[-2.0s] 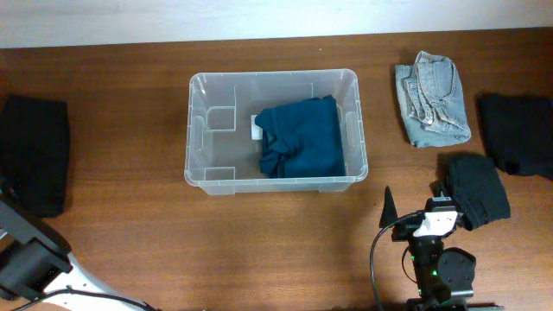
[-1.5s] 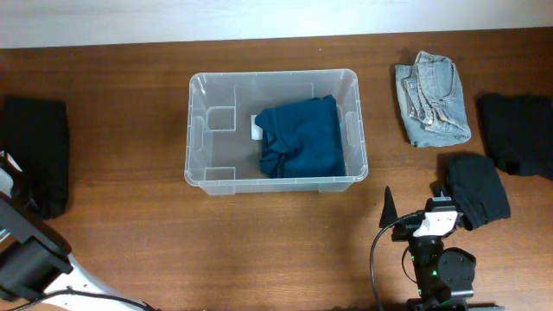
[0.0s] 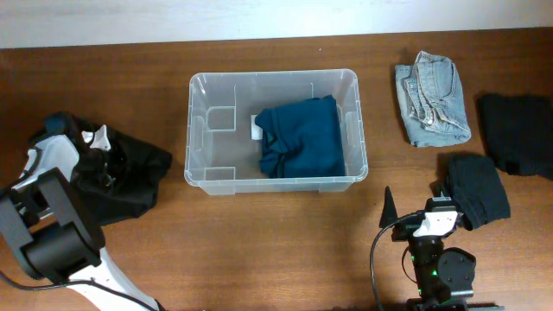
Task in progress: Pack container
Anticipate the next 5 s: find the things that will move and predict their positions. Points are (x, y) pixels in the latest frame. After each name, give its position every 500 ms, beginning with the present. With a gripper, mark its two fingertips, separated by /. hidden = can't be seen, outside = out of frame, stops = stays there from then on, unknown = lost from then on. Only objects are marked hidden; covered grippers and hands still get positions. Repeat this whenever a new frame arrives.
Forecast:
left gripper: (115, 182)/(124, 159) (112, 157)/(121, 149) (109, 132)/(119, 140) (107, 112)/(118, 132) outside outside outside (64, 179)/(73, 211) (67, 185)/(76, 217) (69, 185)/(75, 217) (68, 183)/(74, 210)

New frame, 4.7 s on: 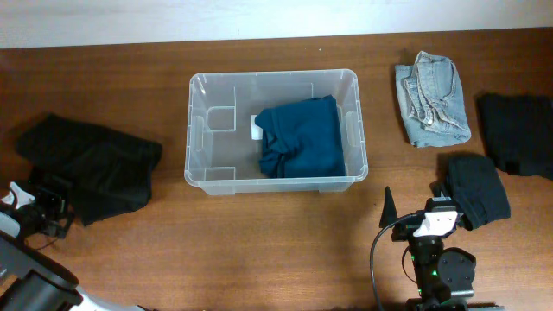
large folded black garment: (92, 168) (92, 167) (93, 164) (95, 160) (98, 155) (99, 153) (99, 149) (94, 153) stops
left gripper: (68, 184)/(73, 215) (68, 182)/(74, 206) (69, 178)/(75, 197) (73, 173)/(77, 188) (81, 176)/(84, 183) (81, 174)/(83, 182) (77, 163)/(80, 171) (73, 160)/(77, 169) (70, 165)/(74, 186) (70, 170)/(74, 200) (72, 167)/(76, 189)

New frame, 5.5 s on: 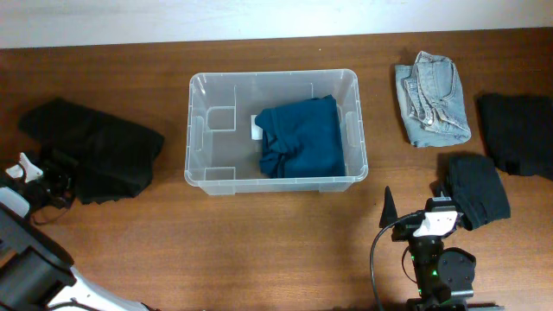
large folded black garment: (94, 152) (99, 144) (103, 140) (104, 138) (103, 134) (102, 122) (107, 85) (190, 89) (230, 97) (252, 102) (255, 104)
left gripper: (74, 163)/(79, 179) (77, 158)/(81, 169) (82, 155)/(86, 165) (88, 162)/(92, 170) (87, 154)/(90, 162) (80, 130)/(83, 137) (85, 89)/(85, 95) (168, 83)/(166, 87) (206, 90)/(205, 94) (230, 95)/(229, 100) (236, 91)/(234, 96)

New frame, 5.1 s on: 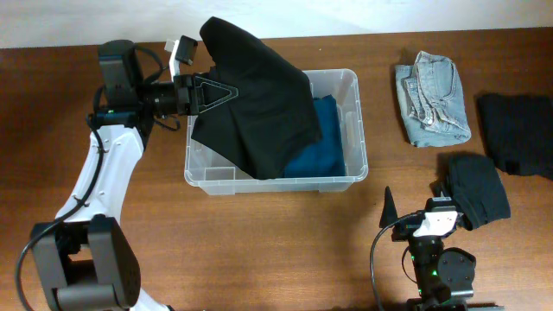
large folded black garment: (255, 104) (256, 104) (252, 98) (245, 98) (245, 99) (247, 102) (247, 95) (229, 78) (205, 58) (181, 38) (161, 75)
left gripper: (237, 91)/(235, 95) (238, 91)/(236, 95) (235, 88)/(234, 91) (226, 87)/(225, 91) (227, 88)/(225, 91) (228, 90)/(226, 94) (227, 84)/(225, 88) (205, 65)/(204, 70) (176, 42)/(176, 48) (146, 20)/(148, 26) (140, 63)/(141, 69)

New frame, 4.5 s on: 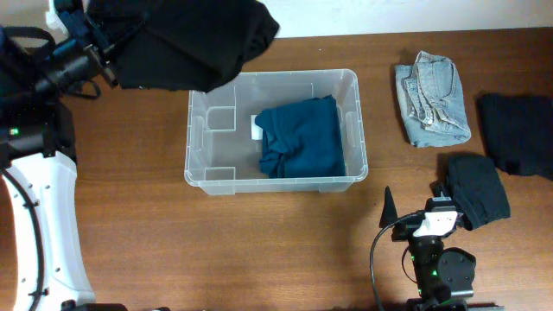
large folded black garment: (180, 36) (160, 78) (193, 95) (225, 123) (230, 123) (250, 125) (252, 126) (250, 127) (243, 130) stops
left gripper: (144, 18)/(146, 24) (139, 66)/(141, 72) (180, 92)/(180, 98) (219, 123)/(218, 128) (228, 130)/(225, 136) (245, 132)/(242, 138) (245, 135)/(242, 142) (239, 137)/(236, 143) (237, 133)/(228, 151) (256, 122)/(245, 139) (276, 110)/(263, 127)

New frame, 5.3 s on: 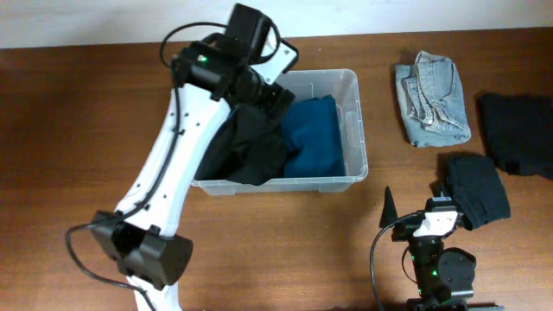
large folded black garment: (243, 130) (243, 130) (242, 131) (242, 131) (242, 131) (242, 132) (238, 133) (233, 134) (227, 136) stops
clear plastic bin: (276, 131) (276, 131) (276, 131) (276, 131) (276, 131) (276, 131) (272, 131) (266, 131) (261, 131) stops
folded teal garment: (302, 139) (302, 139) (302, 139) (302, 139) (302, 139) (302, 139) (298, 139) (293, 139) (288, 138) stops
left gripper: (288, 104)/(273, 119) (282, 109)/(268, 122) (242, 108)/(229, 114) (219, 126)/(207, 126) (233, 100)/(218, 101) (253, 106)/(238, 105) (258, 115)/(242, 112) (250, 111)/(233, 110) (242, 108)/(224, 107) (234, 124)/(207, 122) (232, 149)/(195, 144)

